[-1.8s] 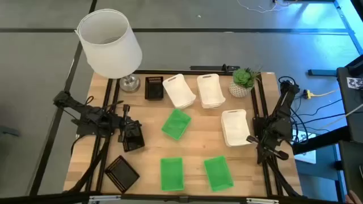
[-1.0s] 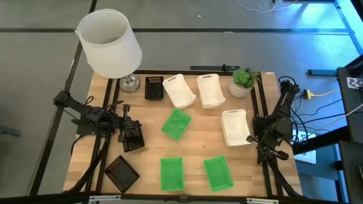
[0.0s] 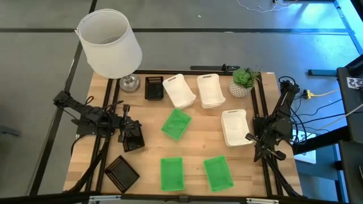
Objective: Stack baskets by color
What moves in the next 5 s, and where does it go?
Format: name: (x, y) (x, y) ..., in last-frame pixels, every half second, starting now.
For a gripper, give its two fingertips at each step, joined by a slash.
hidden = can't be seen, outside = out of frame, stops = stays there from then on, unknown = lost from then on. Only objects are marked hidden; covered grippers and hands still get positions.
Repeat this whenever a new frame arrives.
robot's left gripper: (141, 125)/(141, 125) (141, 125)/(141, 125) (136, 116)/(136, 116) (138, 111)/(138, 111) (135, 114)/(135, 114) (135, 117)/(135, 117) (132, 122)/(134, 123) (136, 129)/(139, 132) (140, 146)/(143, 149) stops
robot's right gripper: (254, 162)/(253, 161) (248, 157)/(248, 157) (240, 144)/(240, 144) (241, 143)/(241, 143) (242, 143)/(241, 143) (242, 143)/(242, 142) (242, 135)/(242, 135) (244, 130)/(244, 129) (248, 128)/(248, 127) stops

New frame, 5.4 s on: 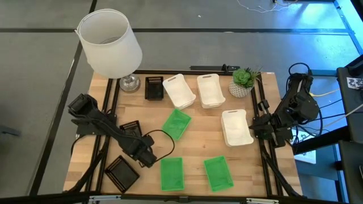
black slotted basket: (132, 136) (132, 135) (137, 124) (146, 98) (150, 86) (153, 85) (155, 87) (154, 90) (153, 94) (153, 97) (152, 98)
black slotted basket: (154, 88) (154, 88) (154, 88) (154, 88) (154, 88) (154, 88) (154, 88) (154, 90) (153, 94) (153, 98) (152, 99)
robot's left gripper: (140, 148)/(143, 152) (142, 147)/(142, 148) (147, 137)/(147, 137) (163, 102)/(163, 102) (162, 95)/(162, 95) (162, 97)/(162, 97) (161, 95)/(161, 95) (161, 98)/(161, 98) (160, 106)/(160, 106) (160, 106)/(160, 108) (163, 103)/(163, 105)

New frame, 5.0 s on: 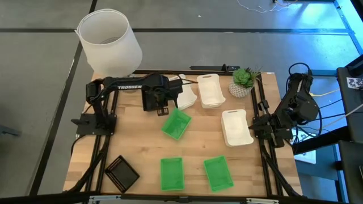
black slotted basket: (122, 174) (122, 174) (122, 174) (122, 174) (122, 174) (122, 174) (122, 174) (122, 174) (124, 175) (127, 175) (130, 176)
robot's left gripper: (163, 103)/(163, 105) (157, 115)/(157, 118) (140, 132)/(141, 134) (132, 155)/(132, 157) (123, 166)/(123, 169) (125, 165)/(125, 168) (127, 164)/(126, 167) (130, 166)/(129, 169) (130, 164)/(129, 166) (133, 165)/(132, 167) (135, 166)/(134, 169)
robot's right gripper: (248, 129)/(248, 128) (249, 130)/(249, 130) (253, 141)/(252, 140) (260, 150)/(259, 150) stops

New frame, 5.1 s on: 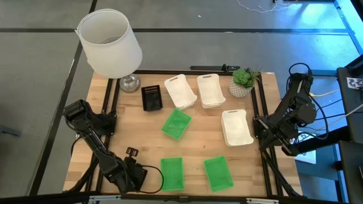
black slotted basket: (130, 176) (137, 169) (143, 163) (147, 147) (149, 125) (152, 104) (153, 96) stops
robot's left gripper: (135, 166)/(134, 169) (136, 166)/(136, 166) (142, 158)/(142, 158) (147, 135)/(147, 135) (146, 107)/(146, 107) (145, 97)/(145, 97) (147, 97)/(147, 97) (146, 99)/(148, 99) (152, 100)/(154, 100) (149, 101)/(150, 102) (150, 98)/(150, 98)
robot's right gripper: (259, 150)/(259, 150) (259, 150)/(259, 150) (258, 149)/(258, 148) (252, 140)/(252, 140) (247, 129)/(246, 128) stops

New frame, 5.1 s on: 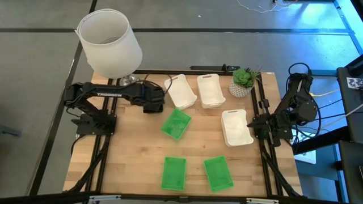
black slotted basket: (153, 100) (153, 100) (153, 100) (152, 100) (149, 99) (145, 99) (143, 103) (141, 107) (138, 115) stops
black slotted basket: (153, 101) (153, 101) (153, 101) (152, 101) (149, 100) (145, 99) (143, 103) (141, 107) (138, 115) stops
black slotted basket: (153, 99) (153, 99) (153, 99) (152, 99) (149, 98) (145, 97) (143, 102) (141, 106) (138, 114) stops
robot's left gripper: (146, 97)/(146, 97) (144, 102)/(144, 102) (164, 98)/(164, 98) (165, 99)/(165, 99) (157, 103)/(157, 103) (149, 95)/(149, 95) (143, 106)/(143, 106) (139, 117)/(139, 117) (132, 126)/(132, 126) (140, 114)/(140, 114) (142, 114)/(142, 114)
robot's right gripper: (247, 126)/(247, 126) (247, 125)/(247, 125) (249, 123)/(249, 123) (250, 119)/(249, 119) (249, 119)/(249, 119) (249, 119)/(249, 119) (249, 119)/(249, 119) (249, 119)/(249, 119) (250, 119)/(249, 119) (249, 117)/(249, 117) (242, 115)/(242, 114)

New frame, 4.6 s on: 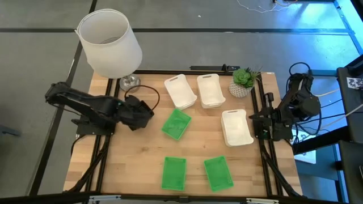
green plastic basket: (218, 173) (218, 173) (218, 173) (218, 173) (218, 173) (218, 173) (218, 173) (218, 173) (218, 173) (211, 166) (194, 149)
robot's left gripper: (140, 113)/(140, 113) (142, 115)/(142, 115) (138, 115)/(138, 115) (137, 117)/(137, 117) stops
robot's right gripper: (248, 118)/(248, 118) (237, 115)/(237, 114) (223, 144)/(223, 144) (208, 157)/(207, 156) (211, 155)/(211, 154) (215, 154)/(215, 147) (212, 163)/(210, 157) (211, 164)/(209, 157) (212, 163)/(211, 157) (205, 157)/(205, 157) (203, 147)/(203, 147)

